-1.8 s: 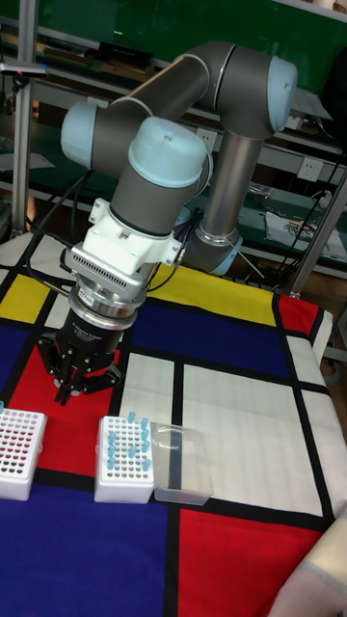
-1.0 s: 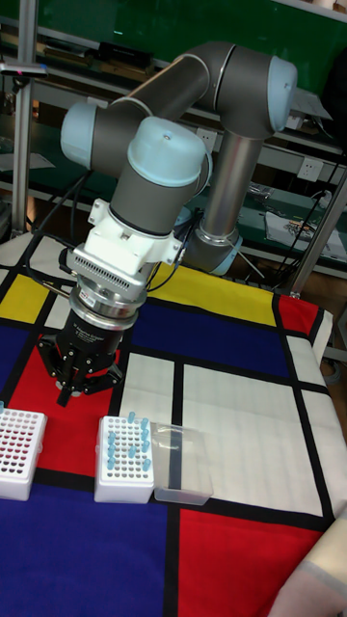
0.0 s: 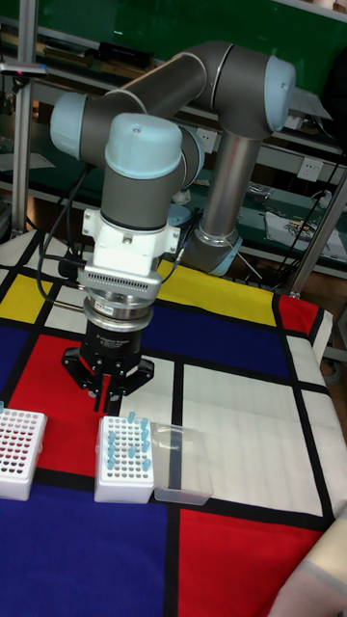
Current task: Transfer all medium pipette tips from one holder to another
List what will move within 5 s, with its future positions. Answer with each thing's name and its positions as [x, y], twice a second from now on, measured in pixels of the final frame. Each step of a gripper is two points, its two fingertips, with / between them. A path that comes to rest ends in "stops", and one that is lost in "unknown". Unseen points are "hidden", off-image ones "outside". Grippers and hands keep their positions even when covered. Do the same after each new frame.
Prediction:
black robot gripper: [96, 411]/[105, 412] [110, 417]/[120, 418] [119, 421]/[129, 423] [122, 423]/[131, 425] [123, 422]/[132, 424] [123, 419]/[132, 421] [123, 416]/[132, 419] [124, 414]/[135, 417] stops

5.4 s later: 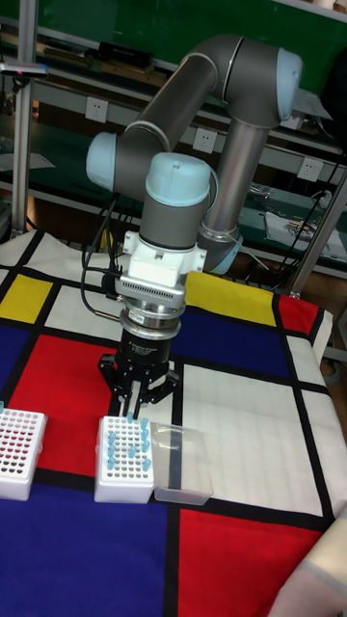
blue pipette tip: [130, 421] [129, 421] [128, 420] [129, 417] [130, 410] [128, 397] [126, 384] [110, 382] [90, 381] [72, 381] [55, 380]
black robot gripper: [124, 416]/[136, 419] [124, 415]/[135, 418] [124, 414]/[134, 417] [125, 411]/[134, 413] [127, 404]/[136, 407] [126, 391]/[134, 394] [124, 378]/[132, 381] [108, 375]/[116, 378] [88, 375]/[96, 377] [68, 374]/[77, 376] [51, 373]/[60, 375]

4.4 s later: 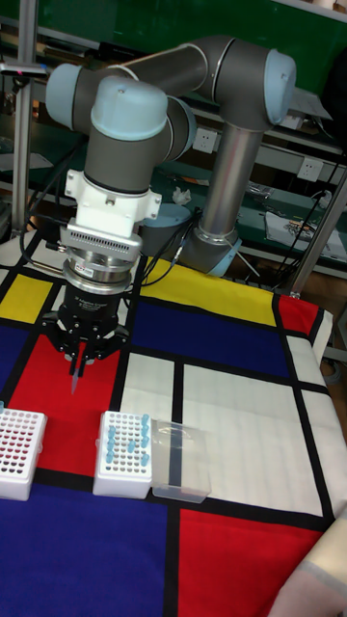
blue pipette tip: [75, 381] [58, 380] [42, 379] [35, 381] [36, 389] [36, 396] [35, 403] [36, 406] stops
black robot gripper: [72, 375]/[80, 376] [55, 373]/[64, 375] [38, 372]/[47, 374] [32, 373]/[40, 377] [32, 380]/[40, 384] [32, 387]/[41, 390] [32, 394]/[41, 398] [32, 398]/[41, 402] stops

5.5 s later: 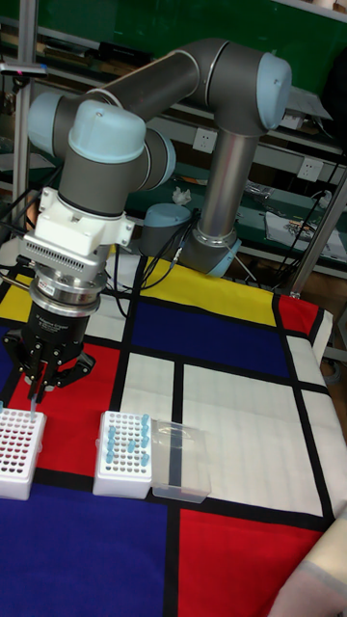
blue pipette tip: [34, 407] [35, 403] [37, 399] [36, 400] [35, 403] [35, 404] [37, 401] stops
black robot gripper: [30, 399]/[39, 402] [32, 394]/[41, 398] [34, 390]/[42, 393] [32, 391]/[41, 395] [32, 394]/[41, 398] [32, 396]/[41, 399] [33, 394]/[43, 397] stops

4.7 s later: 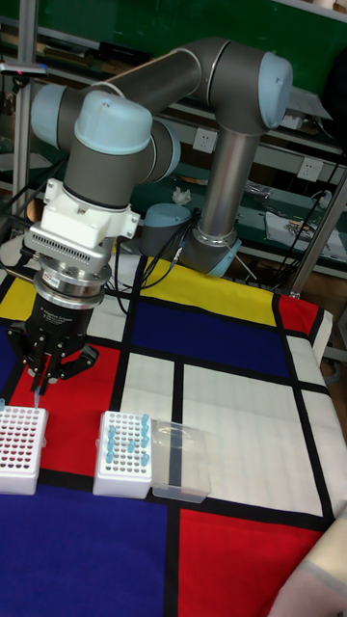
blue pipette tip: [37, 399] [37, 401] [38, 402] [41, 400] [44, 398] [46, 397] [44, 397] [42, 403] [40, 409] stops
black robot gripper: [33, 391]/[42, 395] [33, 394]/[42, 397] [34, 395]/[43, 399] [37, 394]/[45, 398] [40, 393]/[48, 396] [41, 391]/[49, 395] [39, 391]/[48, 395] [37, 397]/[46, 400] [36, 402]/[45, 405] stops

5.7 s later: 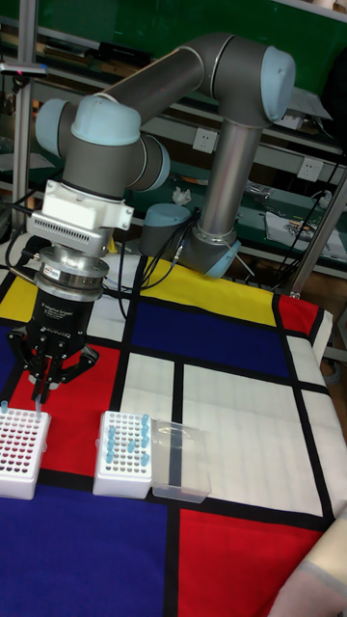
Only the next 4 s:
blue pipette tip: [38, 408] [38, 406] [38, 407] [39, 410] [41, 414] [42, 417] stops
black robot gripper: [34, 400]/[43, 403] [33, 398]/[43, 401] [34, 399]/[43, 402] [37, 398]/[47, 401] [40, 398]/[52, 401] [43, 397]/[56, 400] [75, 406]/[87, 409] [98, 409]/[112, 413] [117, 412]/[132, 416]

